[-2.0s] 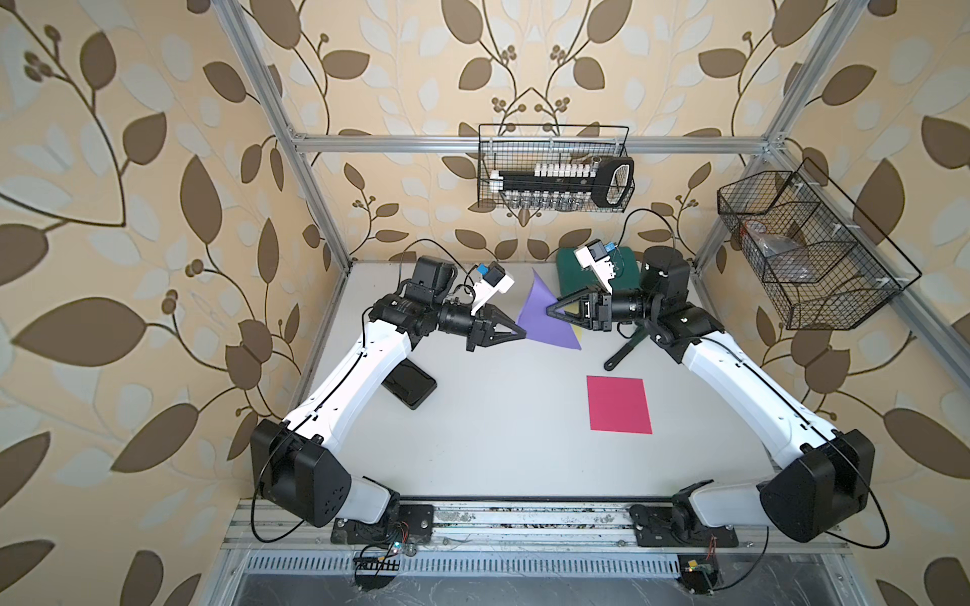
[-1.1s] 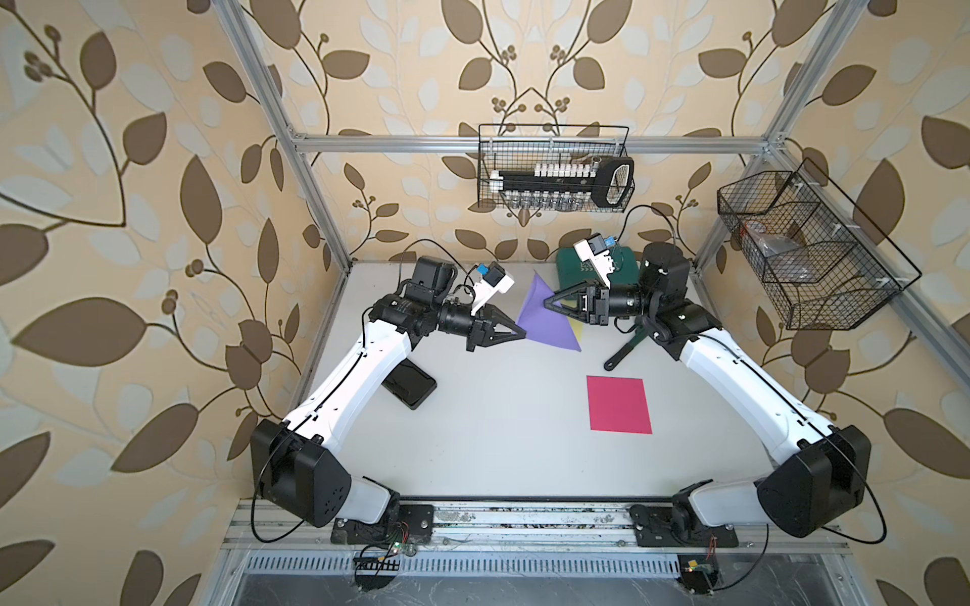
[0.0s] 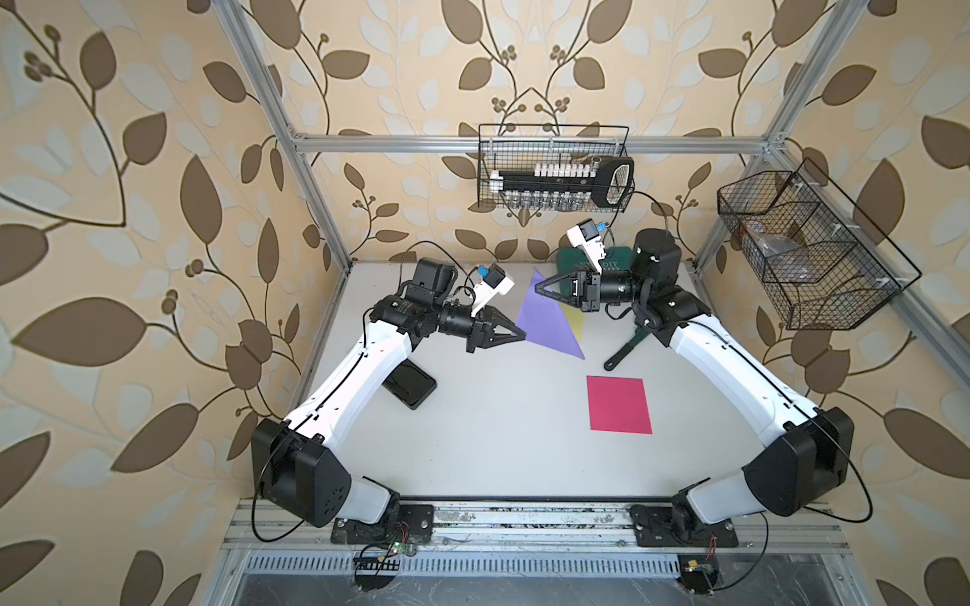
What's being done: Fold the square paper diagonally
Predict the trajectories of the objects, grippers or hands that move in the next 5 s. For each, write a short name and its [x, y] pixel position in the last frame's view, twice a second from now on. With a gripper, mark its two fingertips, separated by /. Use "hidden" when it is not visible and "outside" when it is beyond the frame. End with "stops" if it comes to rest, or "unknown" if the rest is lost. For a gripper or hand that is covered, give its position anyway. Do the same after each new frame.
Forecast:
purple triangular folded paper: [547, 323] [546, 324] [544, 323] [542, 322] [528, 331] [510, 343] [498, 354] stops
robot's left gripper: [525, 336]/[525, 336] [525, 336]/[525, 337] [524, 337]/[525, 337] [524, 339]/[524, 339] [513, 347]/[513, 347] [500, 362]/[500, 362] [478, 367]/[491, 364] [457, 341]/[478, 339] [456, 350]/[473, 349] [491, 354]/[509, 357] [510, 361]/[529, 364]
robot's right gripper: [537, 287]/[537, 287] [535, 280]/[534, 279] [533, 276]/[533, 274] [541, 267]/[543, 262] [582, 295]/[606, 297] [590, 329]/[612, 333] [593, 337]/[618, 341] [622, 343]/[649, 349] [629, 349]/[651, 355] [625, 375]/[648, 388] [633, 394]/[655, 406]

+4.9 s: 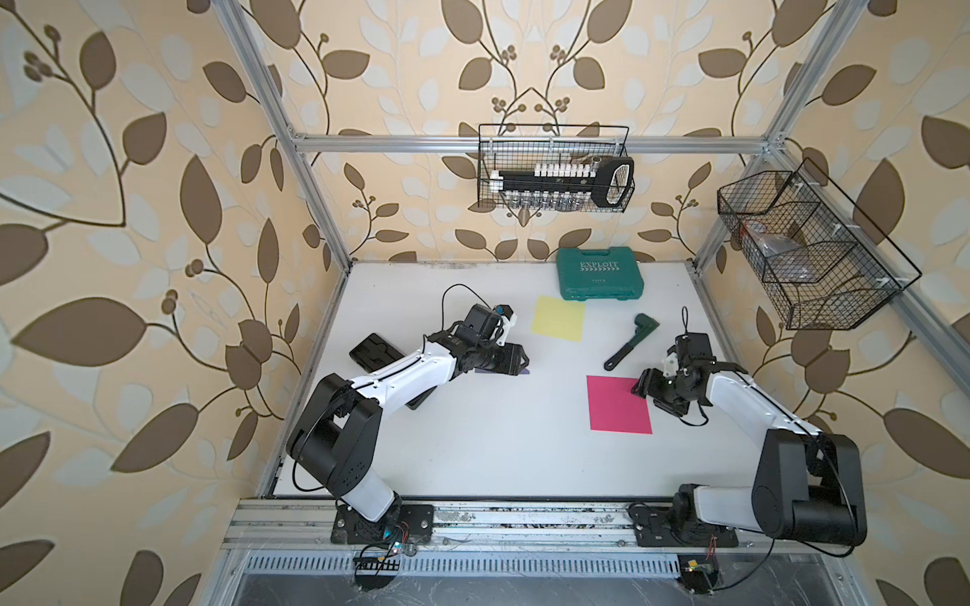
pink square paper: [618, 405] [602, 397] [586, 389] [576, 385] [576, 387] [576, 393] [576, 406] stops
robot's left gripper: [510, 360]/[528, 363] [508, 364]/[528, 366] [514, 383]/[535, 386] [540, 373]/[555, 376] [559, 377]/[560, 377] [559, 397]/[559, 397] [560, 415]/[560, 416] [556, 405]/[570, 408] [546, 385]/[565, 389] [547, 402]/[563, 405] [550, 405]/[563, 408]
robot's right gripper: [633, 391]/[654, 403] [612, 395]/[632, 402] [581, 395]/[603, 396] [599, 387]/[617, 396] [604, 396]/[619, 408] [597, 393]/[610, 405] [587, 379]/[599, 391] [592, 366]/[610, 379] [603, 404]/[624, 418] [603, 422]/[621, 435] [594, 411]/[609, 425]

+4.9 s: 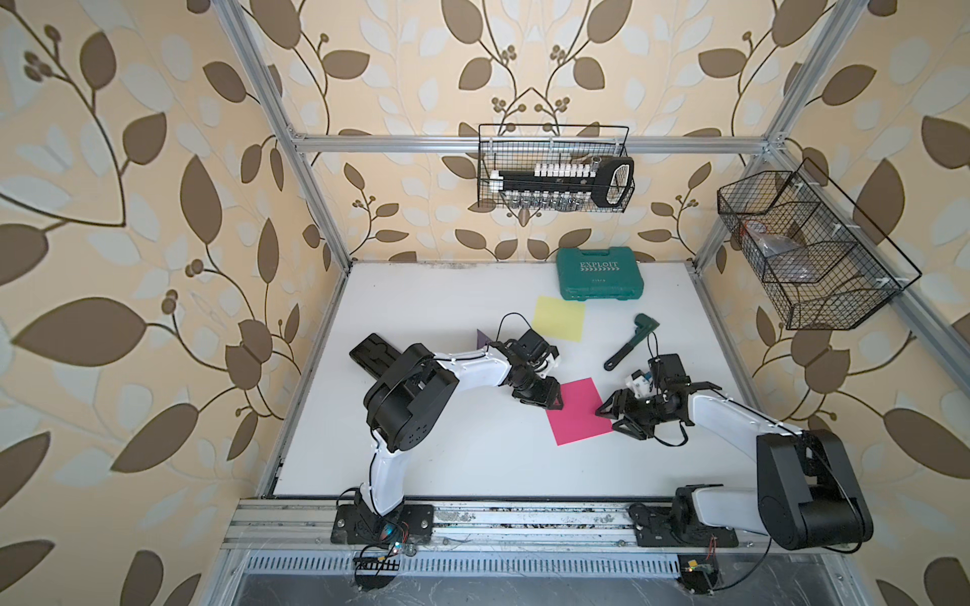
robot's right gripper: [597, 414]/[612, 428] [590, 404]/[606, 420] [584, 396]/[599, 412] [579, 378]/[591, 394] [578, 377]/[588, 393] [577, 381]/[584, 393] [579, 386]/[587, 396] [591, 392]/[603, 403] [600, 402]/[612, 412] [608, 404]/[616, 409] [602, 394]/[604, 395]

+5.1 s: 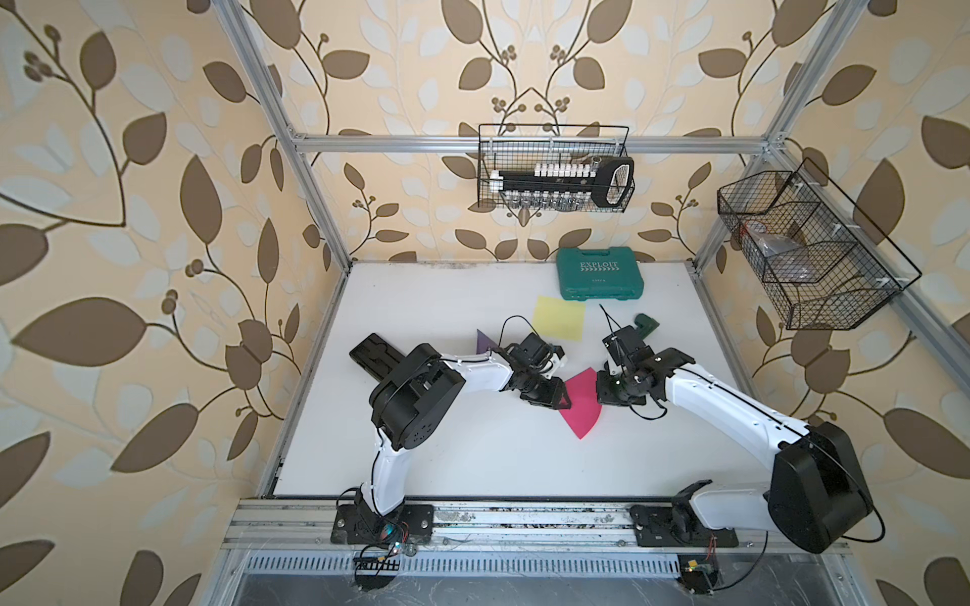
pink square paper: [580, 401] [582, 401] [577, 398] [565, 394] [562, 395] [561, 395] [561, 393] [562, 389] [561, 394] stops
robot's left gripper: [559, 405]/[570, 408] [560, 406]/[571, 407] [550, 408]/[566, 409] [541, 406]/[556, 405] [542, 401]/[561, 402] [526, 395]/[546, 395] [525, 401]/[543, 400] [530, 399]/[547, 399] stops
robot's right gripper: [602, 396]/[604, 396] [604, 398]/[604, 398] [624, 390]/[625, 390] [607, 399]/[624, 400] [583, 392]/[610, 399] [579, 389]/[609, 395] [573, 384]/[601, 390] [565, 377]/[590, 385] stops

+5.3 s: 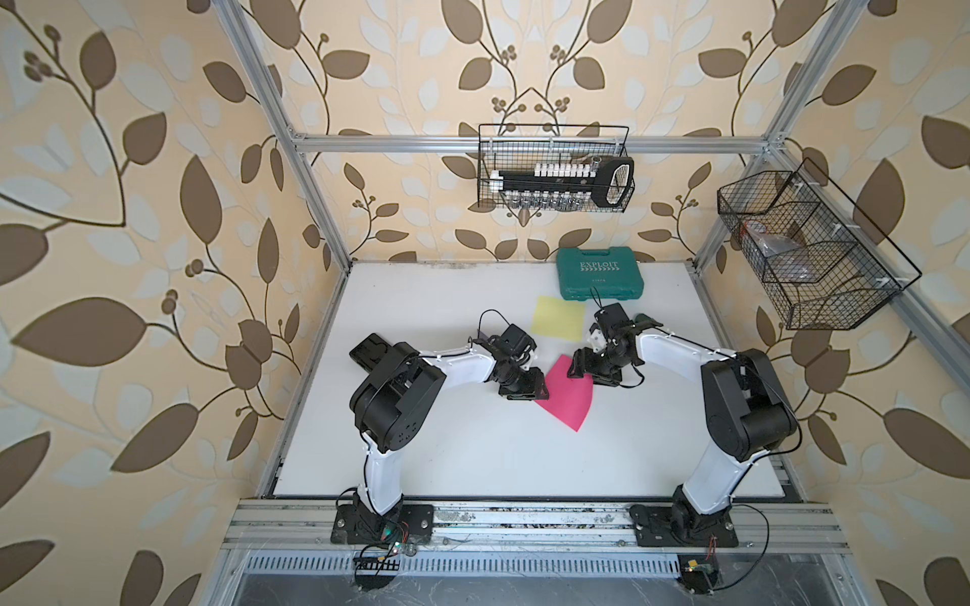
robot's right gripper: [569, 376]/[591, 382] [575, 376]/[603, 383] [587, 370]/[605, 377] [585, 370]/[598, 376] [576, 370]/[595, 379] [553, 368]/[569, 381] [553, 363]/[564, 380] [567, 352]/[577, 360] [569, 371]/[580, 375] [576, 367]/[586, 370] [587, 371]/[588, 371]

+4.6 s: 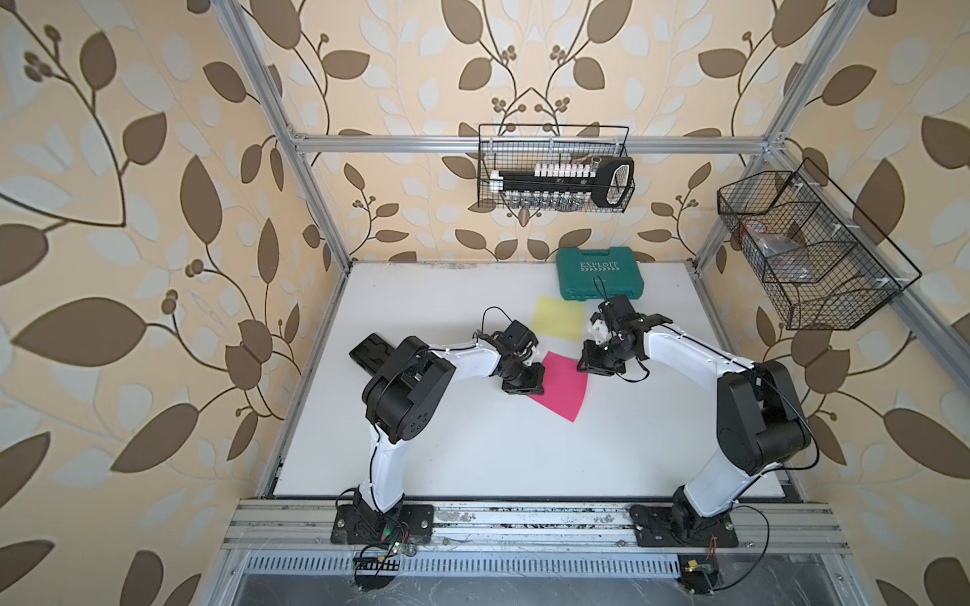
robot's right gripper: [578, 369]/[585, 370] [590, 370]/[591, 370] [595, 374]/[596, 374] [593, 373]/[594, 373] [577, 368]/[577, 368] [553, 376]/[553, 376] [548, 382]/[548, 382] [547, 384]/[548, 384] [569, 365]/[569, 365] [593, 384]/[593, 384] [595, 382]/[596, 382]

